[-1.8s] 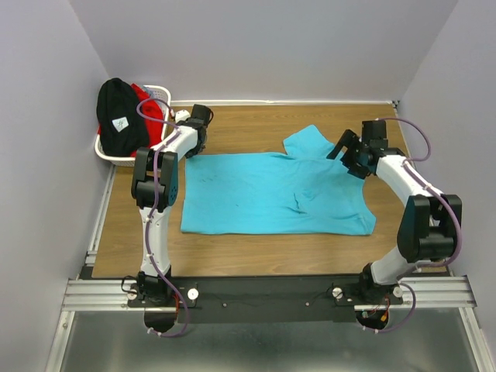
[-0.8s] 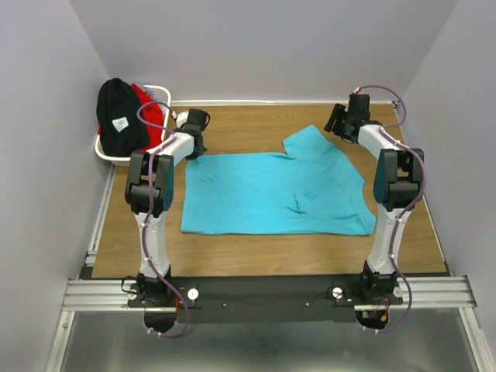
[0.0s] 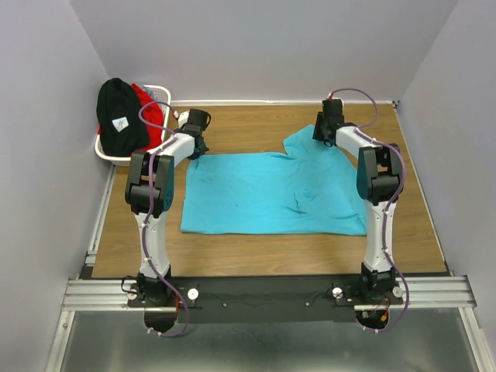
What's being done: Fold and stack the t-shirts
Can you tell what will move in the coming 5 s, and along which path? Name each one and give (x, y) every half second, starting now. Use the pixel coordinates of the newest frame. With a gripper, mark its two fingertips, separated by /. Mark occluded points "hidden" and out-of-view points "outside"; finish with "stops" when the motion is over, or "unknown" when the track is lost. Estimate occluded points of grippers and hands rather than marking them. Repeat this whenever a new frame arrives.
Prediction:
turquoise t-shirt: (279, 189) (279, 189) (280, 189) (280, 190) (279, 191) (277, 195) (277, 199) (275, 196) (274, 195) (274, 199) (275, 202)
robot's left gripper: (196, 155)/(196, 155) (196, 155)/(196, 155) (195, 152)/(195, 152) (194, 150)/(194, 150) (190, 152)/(190, 152) (188, 161)/(188, 161) (188, 170)/(188, 170) (185, 159)/(185, 159) (182, 146)/(182, 146) (183, 165)/(183, 165) (182, 169)/(182, 169)
robot's right gripper: (315, 135)/(323, 136) (320, 135)/(322, 136) (322, 135)/(322, 135) (329, 131)/(329, 131) (336, 137)/(336, 137) (344, 156)/(344, 156) (349, 169)/(349, 169) (349, 165)/(349, 165) (349, 153)/(349, 153) (352, 168)/(352, 168) (352, 176)/(352, 176)

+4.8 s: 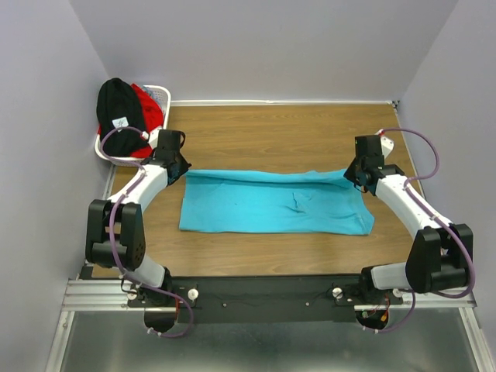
robot's left gripper: (182, 169)/(182, 169) (182, 170)/(182, 170) (184, 180)/(184, 180) (185, 182)/(185, 182) (183, 183)/(183, 183) (184, 186)/(184, 186) (185, 168)/(189, 164) (219, 179)/(222, 178) (214, 180)/(217, 178) (203, 180)/(205, 179) (203, 168)/(205, 166)
robot's right gripper: (352, 176)/(352, 176) (352, 176)/(352, 176) (352, 184)/(352, 184) (353, 187)/(353, 187) (355, 191)/(355, 191) (351, 195)/(357, 199) (334, 180)/(349, 187) (296, 177)/(311, 180) (283, 176)/(296, 178) (288, 172)/(301, 175) (286, 165)/(302, 168)

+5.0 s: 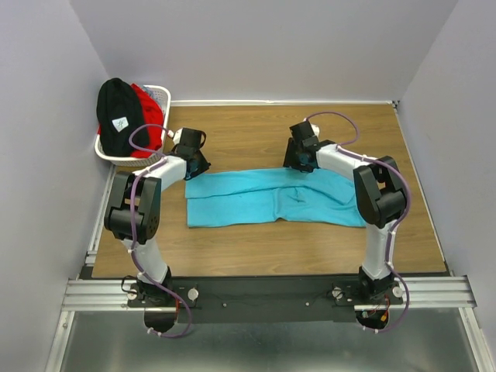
robot's left gripper: (203, 170)/(205, 168) (214, 170)/(217, 168) (213, 195)/(215, 193) (209, 198)/(211, 196) (205, 195)/(207, 194) (205, 190)/(206, 189) (205, 182)/(207, 181) (208, 178)/(210, 177) (217, 178)/(218, 177) (247, 171)/(249, 171) (295, 181)/(298, 182)
robot's right gripper: (286, 165)/(301, 168) (304, 152)/(321, 157) (313, 164)/(326, 168) (314, 167)/(325, 170) (317, 173)/(320, 173) (319, 171)/(319, 171) (315, 181)/(315, 181) (309, 200)/(309, 200) (306, 206)/(306, 206) (310, 190)/(319, 194) (341, 181)/(350, 186)

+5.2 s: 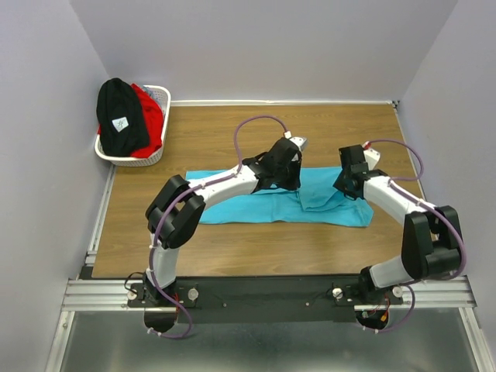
robot's left gripper: (298, 185)/(300, 185) (302, 181)/(304, 181) (305, 194)/(310, 196) (298, 204)/(306, 207) (300, 203)/(307, 206) (301, 202)/(310, 205) (305, 203)/(306, 204) (302, 201)/(302, 201) (298, 199)/(298, 199) (295, 197)/(300, 199) (263, 201)/(264, 201)
robot's right gripper: (340, 186)/(347, 190) (338, 205)/(343, 208) (340, 196)/(345, 199) (340, 194)/(348, 198) (341, 203)/(349, 207) (341, 205)/(349, 210) (343, 208)/(349, 211) (347, 206)/(347, 206) (347, 203)/(347, 203) (338, 198)/(349, 206) (331, 185)/(342, 192)

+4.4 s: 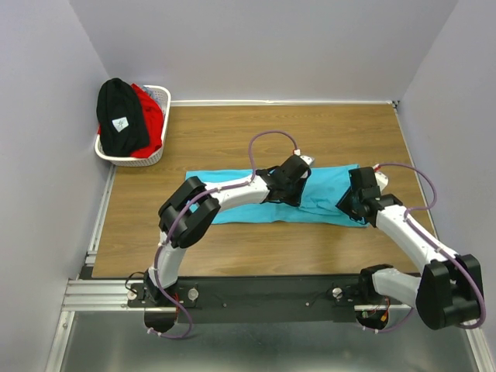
turquoise t-shirt: (277, 195) (279, 193) (281, 191) (278, 185) (275, 181) (277, 182) (285, 181) (297, 177) stops
robot's left gripper: (297, 201)/(300, 202) (273, 187)/(275, 188) (261, 206)/(262, 206) (292, 202)/(293, 202) (276, 174)/(279, 175) (257, 206)/(258, 207) (292, 215)/(293, 216) (316, 205)/(319, 206) (272, 187)/(275, 187) (254, 222)/(259, 222) (253, 229)/(259, 230)
robot's right gripper: (339, 205)/(347, 211) (333, 184)/(344, 191) (328, 175)/(338, 181) (308, 136)/(318, 141) (301, 126)/(316, 132) (307, 140)/(321, 146) (308, 137)/(322, 141) (304, 129)/(321, 132) (313, 112)/(334, 118) (319, 192)/(337, 201) (306, 230)/(321, 237)

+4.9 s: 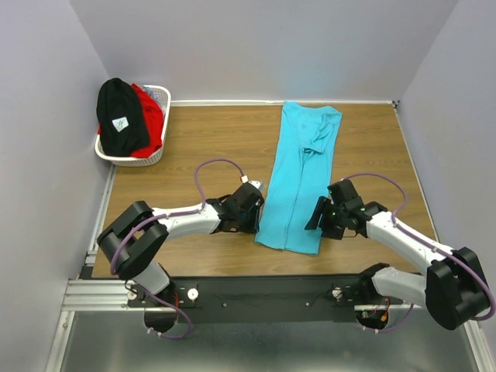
turquoise t-shirt: (300, 177) (300, 177) (300, 178) (300, 181) (301, 184) (303, 172) (304, 163) (305, 160) stops
robot's left gripper: (254, 229)/(259, 229) (253, 230)/(261, 231) (254, 235)/(262, 238) (260, 238)/(260, 238) (261, 248)/(261, 248) (274, 208)/(274, 208) (284, 172)/(284, 172) (281, 160)/(281, 160) (281, 154)/(281, 154) (279, 156)/(279, 156) (283, 151)/(283, 151)
robot's right gripper: (307, 227)/(322, 234) (307, 242)/(321, 248) (310, 248)/(317, 251) (314, 254)/(314, 254) (316, 254)/(316, 254) (317, 226)/(317, 226) (320, 185)/(320, 185) (327, 177)/(327, 177) (326, 174)/(326, 174) stops

